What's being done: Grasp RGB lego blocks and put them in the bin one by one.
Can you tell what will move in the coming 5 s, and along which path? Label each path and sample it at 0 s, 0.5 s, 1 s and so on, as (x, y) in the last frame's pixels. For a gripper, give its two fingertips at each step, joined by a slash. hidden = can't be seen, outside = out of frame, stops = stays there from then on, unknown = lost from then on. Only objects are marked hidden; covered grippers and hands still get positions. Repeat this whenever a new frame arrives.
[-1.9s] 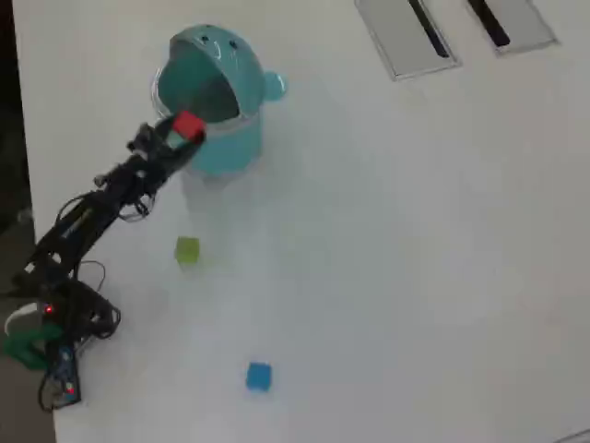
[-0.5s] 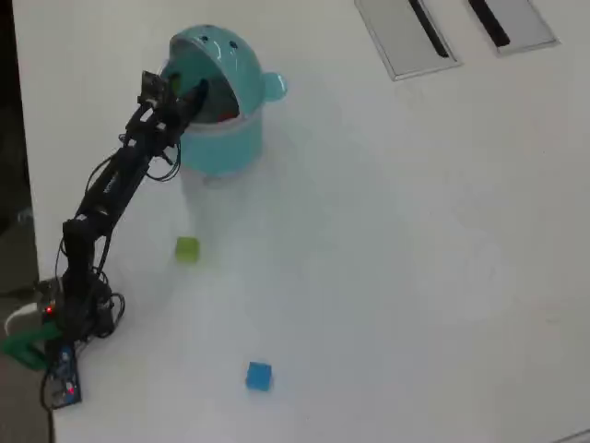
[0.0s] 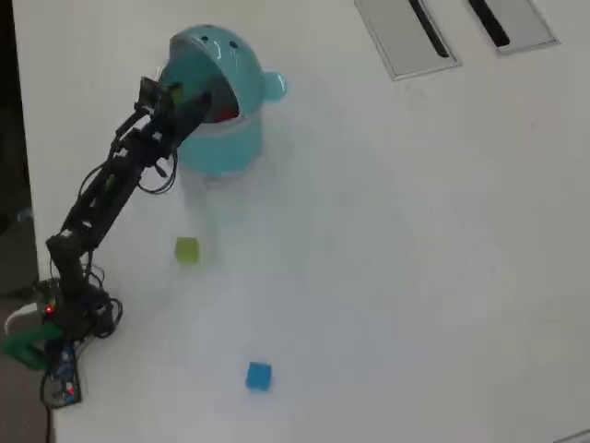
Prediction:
green lego block: (187, 250) (187, 250) (187, 250) (187, 250) (187, 250) (188, 250) (188, 251) (191, 248) (200, 230) (193, 187) (185, 144)
gripper: (190, 86)/(204, 91) (195, 140)/(208, 148) (196, 188)/(209, 195) (190, 222)/(205, 226) (175, 242)/(191, 245) (173, 247)/(189, 250) (180, 246)/(196, 249) (183, 250)/(192, 252) (192, 232)/(201, 234) (185, 171)/(194, 172) (167, 115)/(177, 115)

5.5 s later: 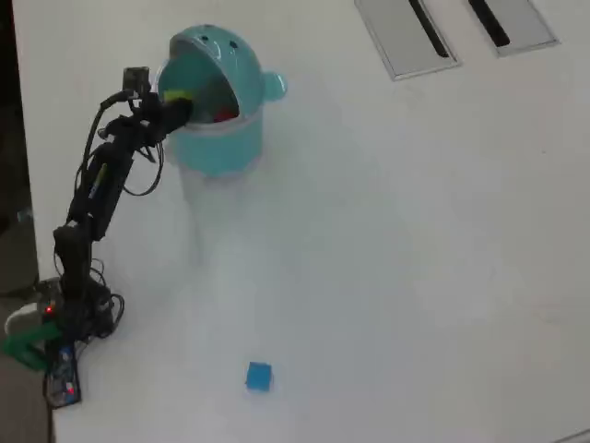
green lego block: (178, 101) (199, 109) hidden (199, 118) stops
gripper: (174, 102)/(184, 101) (189, 92)/(198, 91) (199, 103)/(212, 102) (231, 160)/(244, 167) (256, 211)/(265, 226) (289, 256)/(292, 276) (301, 266)/(297, 291) (307, 318)/(298, 342) (297, 356)/(287, 380) (274, 360)/(267, 382) (261, 358)/(256, 380)

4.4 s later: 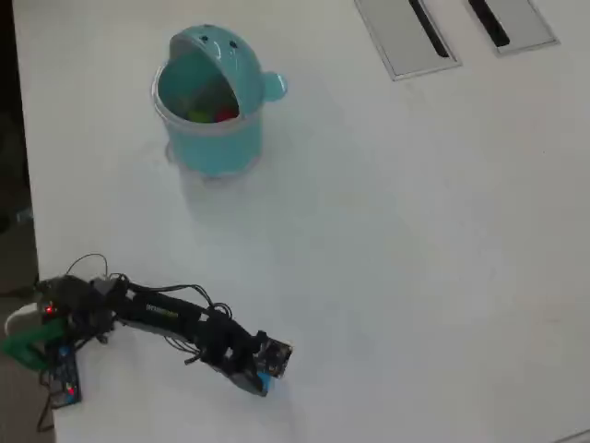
blue lego block: (259, 377) (259, 377) (259, 377) (259, 377) (266, 379) (275, 383) (282, 388) (289, 394) (296, 402) (294, 399) (298, 377)
gripper: (278, 361)/(270, 383) (263, 358)/(258, 380) (257, 360)/(252, 382) (254, 361)/(251, 381) (256, 368)/(254, 376) (265, 366)/(261, 380) (278, 375)/(275, 395) (290, 384)/(289, 404) (299, 393)/(297, 415) (299, 396)/(296, 408) (301, 382)/(297, 395)

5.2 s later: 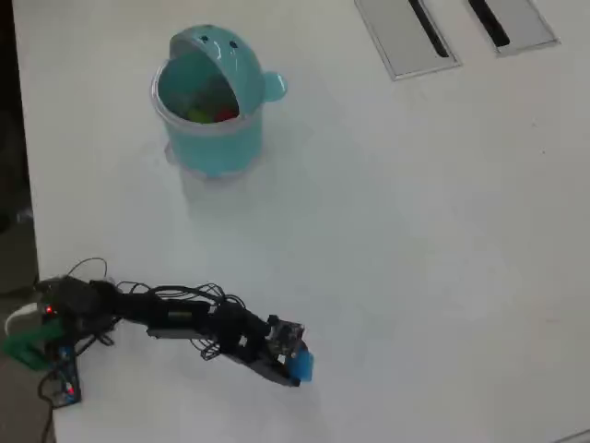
blue lego block: (300, 366) (305, 312) (301, 250) (236, 295) (166, 359) (132, 376) (132, 376) (132, 376) (132, 376) (132, 376) hidden
gripper: (306, 363)/(302, 376) (323, 318)/(321, 332) (313, 248)/(313, 261) (276, 164)/(282, 179) (265, 153)/(273, 174) (293, 281)/(297, 299) (288, 320)/(281, 344) (261, 398)/(245, 422) (263, 416)/(243, 437) (249, 438)/outside (183, 412)/(166, 435)

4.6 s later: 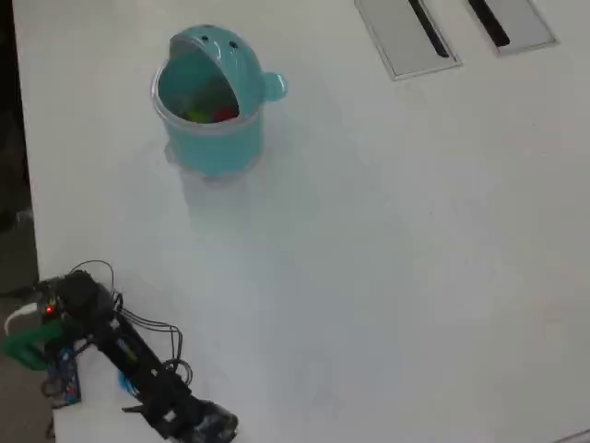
blue lego block: (132, 376) hidden hidden hidden hidden hidden hidden (213, 350) (246, 240) (203, 164) (173, 92)
gripper: (236, 436)/outside (172, 406)/(154, 428) (154, 378)/(137, 398) (141, 382)/(126, 398) (131, 355)/(117, 370) (137, 369)/(124, 383) (137, 370)/(129, 379) (214, 343)/(205, 353) (251, 233)/(250, 245) (207, 169)/(213, 180) (167, 88)/(177, 93)

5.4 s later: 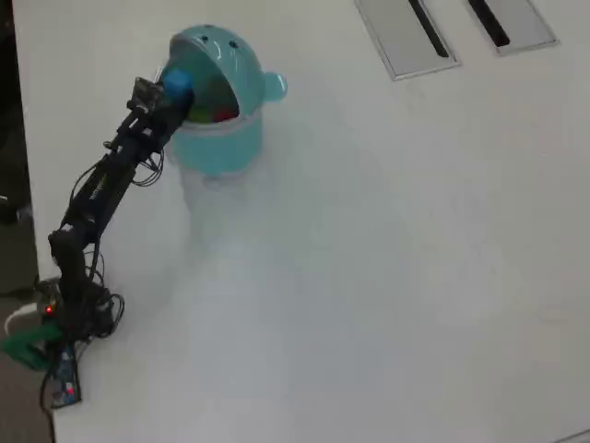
blue lego block: (177, 85) (203, 109) (216, 121) stops
gripper: (176, 84)/(185, 87) (176, 89)/(193, 96) (169, 84)/(186, 92) (152, 122)/(168, 135) (159, 133)/(175, 149) (185, 157)/(198, 180) (199, 188)/(209, 213) (215, 214)/(221, 234) (214, 221)/(220, 239) (208, 228)/(214, 245) (196, 246)/(199, 262)

